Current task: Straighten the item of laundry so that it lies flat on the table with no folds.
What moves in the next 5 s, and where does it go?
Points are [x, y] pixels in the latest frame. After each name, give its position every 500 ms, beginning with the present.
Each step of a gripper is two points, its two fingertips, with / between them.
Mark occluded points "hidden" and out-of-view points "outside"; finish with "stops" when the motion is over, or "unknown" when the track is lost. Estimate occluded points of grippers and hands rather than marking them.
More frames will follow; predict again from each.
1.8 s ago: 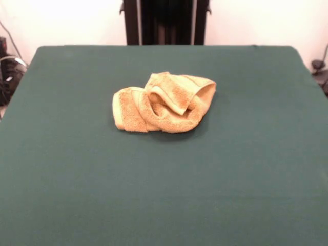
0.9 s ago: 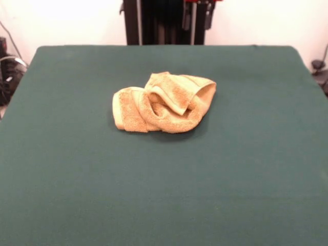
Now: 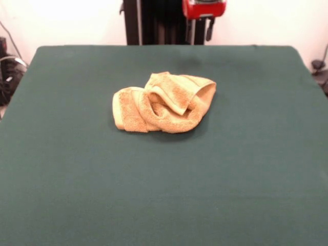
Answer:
gripper: [207, 38]/[193, 40] [207, 33]/[192, 34] [202, 3]/[186, 3] outside outside outside outside [193, 7]/[171, 6] [189, 11]/[165, 9] [186, 5]/[162, 2] [185, 3]/[160, 0]

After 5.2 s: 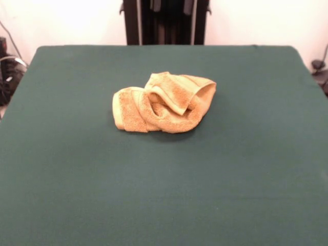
gripper: [186, 12]/[162, 10] [187, 28]/[164, 27] [186, 36]/[164, 35] [187, 42]/[166, 41] [189, 52]/[169, 51] [192, 63]/[173, 63] [194, 69]/[175, 70] [194, 71]/[175, 71] [194, 75]/[176, 75] [194, 80]/[177, 81] [195, 82]/[178, 83]

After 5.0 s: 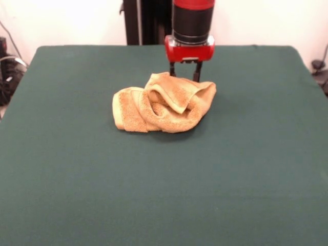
gripper: [195, 82]/[178, 83] [195, 76]/[177, 77] [194, 62]/[175, 62] [193, 49]/[174, 49] [193, 49]/[174, 48] [193, 49]/[174, 48] [192, 47]/[172, 47] [190, 48]/[168, 47] [186, 53]/[162, 52] [184, 51]/[159, 49] [183, 48]/[157, 46]

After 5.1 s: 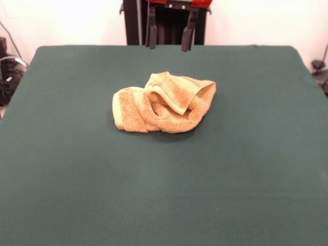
gripper: [183, 47]/[157, 45] [183, 50]/[158, 48] [184, 64]/[160, 63] [187, 77]/[165, 76] [188, 88]/[167, 88] [188, 93]/[169, 93] [188, 93]/[169, 93] [188, 97]/[170, 97] [188, 97]/[170, 98] [189, 97]/[170, 97] [185, 95]/[166, 95]

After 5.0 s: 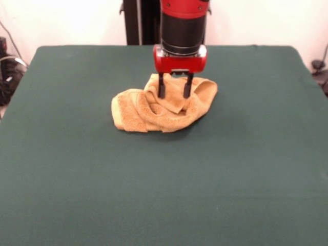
gripper: [185, 95]/[167, 95] [185, 95]/[167, 95] [185, 94]/[167, 94] [181, 62]/[163, 62] [185, 28]/[169, 28] [187, 23]/[171, 23] [183, 29]/[165, 29] [175, 41]/[155, 40] [169, 53]/[146, 51] [160, 62]/[132, 58] [161, 72]/[132, 68]

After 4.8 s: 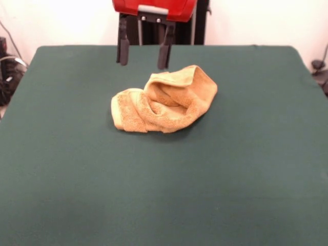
gripper: [159, 66]/[130, 62] [162, 78]/[134, 75] [156, 98]/[131, 96] [157, 109]/[136, 108] [161, 111]/[141, 110] [165, 111]/[145, 110] [167, 115]/[148, 114] [173, 115]/[154, 115] [187, 107]/[167, 107] [205, 84]/[183, 84] [213, 80]/[191, 79]

